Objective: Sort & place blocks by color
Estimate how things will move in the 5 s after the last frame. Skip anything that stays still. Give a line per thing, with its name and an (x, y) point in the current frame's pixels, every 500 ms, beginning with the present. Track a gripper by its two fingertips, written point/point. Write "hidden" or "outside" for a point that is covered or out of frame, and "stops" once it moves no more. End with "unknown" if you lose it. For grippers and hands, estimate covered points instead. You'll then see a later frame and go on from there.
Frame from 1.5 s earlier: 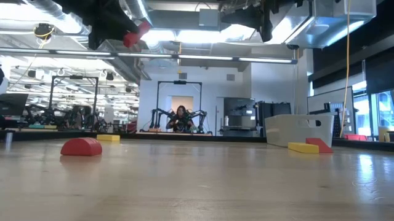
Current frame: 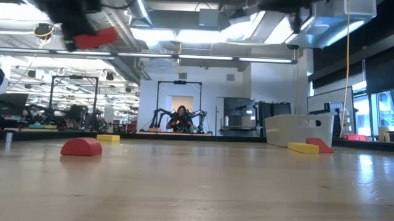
red flat block: (96, 38) (123, 42) (150, 46) (172, 49) hidden hidden hidden hidden hidden hidden hidden
robot's left gripper: (99, 44)/(98, 37) (62, 51)/(62, 46) (128, 51)/(129, 45) (173, 56)/(175, 49) (108, 51)/(104, 41) outside outside outside (18, 29)/outside (147, 10)/outside (153, 23)/(153, 2)
robot's right gripper: (258, 7)/(258, 8) (295, 4)/(295, 4) (239, 28)/(239, 28) (207, 23)/(207, 23) (209, 24)/(209, 24) (210, 29)/(210, 29) (210, 31)/(210, 31) (210, 31)/(210, 31) (210, 32)/(210, 32) (210, 21)/(210, 21) (212, 18)/(212, 18)

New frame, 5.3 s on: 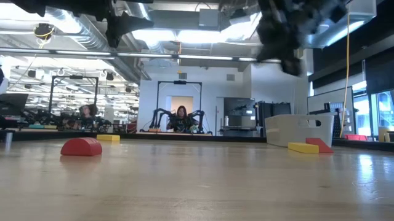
red wedge block: (318, 145) (318, 145) (318, 145) (318, 145) (322, 146) (306, 130) (227, 55) (198, 9) hidden hidden hidden
yellow rectangular block: (303, 148) (303, 148) (300, 147) (296, 146) (256, 144) (250, 144) stops
robot's left gripper: (153, 23)/(153, 2) (155, 25)/(154, 4) (155, 25)/(155, 5) (155, 26)/(155, 6) (155, 26)/(155, 6) (155, 26)/(155, 6) (155, 26)/(155, 6) (170, 22)/outside (183, 15)/outside outside outside
robot's right gripper: (252, 62)/(252, 62) (301, 105)/(314, 109) (303, 127)/(323, 127) (303, 144)/(323, 142) (308, 147)/(325, 144) (312, 146)/(323, 145) (216, 34)/(219, 45) outside/(190, 9) outside outside outside

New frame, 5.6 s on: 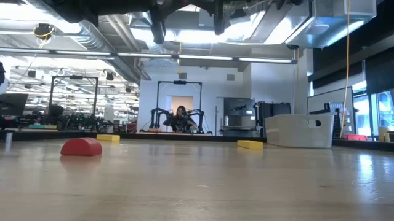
red wedge block: (184, 1) (158, 2) (133, 2) (124, 2) hidden hidden hidden hidden hidden hidden hidden
robot's left gripper: outside (176, 17)/(176, 4) (145, 2)/outside (144, 1)/outside (48, 2)/outside outside outside (9, 26)/outside (86, 76)/(73, 63) (103, 119)/(85, 113) (96, 148)/(73, 156)
robot's right gripper: outside outside/(213, 21) (241, 1)/(243, 31) outside/(239, 14) outside/(239, 19) outside/(241, 27) outside/(241, 27) outside/(241, 27) outside/(241, 28) (242, 1)/(243, 32) (243, 3)/(243, 33)

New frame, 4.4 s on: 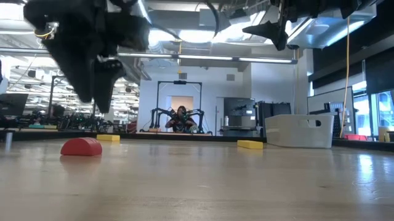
red half-round block: (81, 147) (81, 147) (81, 147) (106, 115) (141, 55) (147, 21) (146, 19) (33, 4) hidden hidden hidden
robot's left gripper: (105, 110)/(88, 101) (97, 144)/(75, 149) (95, 154)/(72, 161) (104, 133)/(96, 134) (147, 61)/(148, 55) (151, 28)/(151, 17) (150, 25)/(150, 14) (44, 11)/outside outside outside outside
robot's right gripper: outside/(242, 31) (243, 3)/(243, 33) (243, 3)/(243, 33) (242, 4)/(243, 34) (242, 4)/(243, 34) (240, 11)/(240, 36) stops

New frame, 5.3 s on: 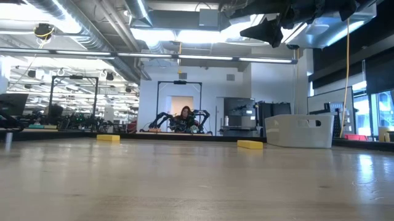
yellow rectangular block: (250, 144) (250, 144) (250, 144) (250, 144) (250, 144) (250, 144) (250, 144) (250, 144) (250, 144) (250, 140) (245, 116)
robot's left gripper: outside outside (100, 17)/outside (148, 7)/outside (149, 10)/outside (149, 10)/outside (149, 11)/outside stops
robot's right gripper: (242, 14)/(240, 35) (242, 15)/(240, 36) (241, 12)/(240, 34) (238, 5)/(238, 26) (238, 4)/(238, 26) (238, 4)/(238, 26) (243, 58)/(259, 75) (244, 123)/(269, 125) (239, 147)/(265, 146) (242, 150)/(260, 150) (247, 139)/(255, 139)

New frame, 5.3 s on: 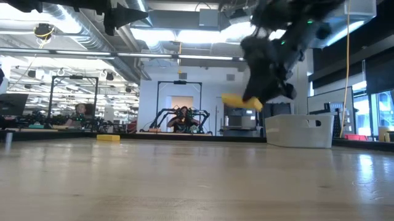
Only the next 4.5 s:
yellow rectangular block: (242, 102) (237, 70) (232, 37) (228, 12) hidden hidden hidden hidden hidden hidden
robot's right gripper: (244, 105)/(250, 110) (229, 17)/(229, 28) (229, 16)/(229, 27) (237, 1)/(236, 16) outside outside outside outside outside outside

